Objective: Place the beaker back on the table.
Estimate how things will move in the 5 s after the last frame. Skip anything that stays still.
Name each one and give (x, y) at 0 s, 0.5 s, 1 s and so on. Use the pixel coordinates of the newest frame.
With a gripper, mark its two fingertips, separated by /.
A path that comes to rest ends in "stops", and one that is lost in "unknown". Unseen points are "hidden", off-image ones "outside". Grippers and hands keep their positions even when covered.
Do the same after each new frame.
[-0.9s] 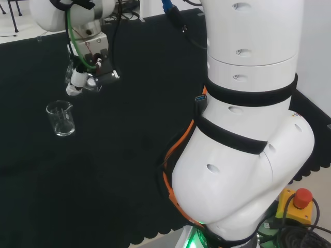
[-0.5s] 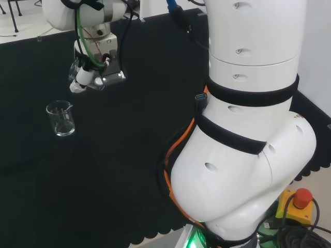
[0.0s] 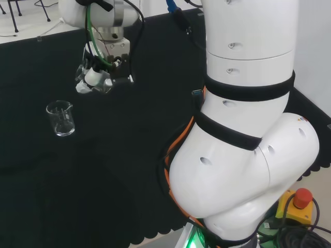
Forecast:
clear glass beaker: (94, 80) (99, 85) (102, 90) (104, 94) (106, 99) (105, 97) (108, 97) (109, 98) (111, 99) (113, 100) (116, 102)
robot gripper: (79, 89)/(80, 70) (83, 93)/(87, 75) (86, 97)/(90, 80) (88, 100)/(93, 84) (90, 104)/(96, 89) (90, 102)/(96, 87) (92, 100)/(99, 85) (93, 101)/(101, 86) (95, 103)/(103, 87) (97, 103)/(105, 87) (101, 102)/(108, 84)

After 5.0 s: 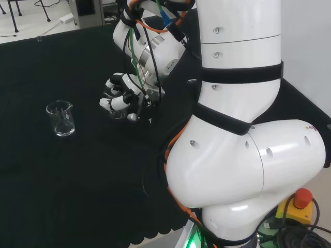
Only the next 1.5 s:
robot gripper: (101, 102)/(108, 84) (102, 97)/(108, 76) (103, 91)/(109, 67) (104, 88)/(110, 63)

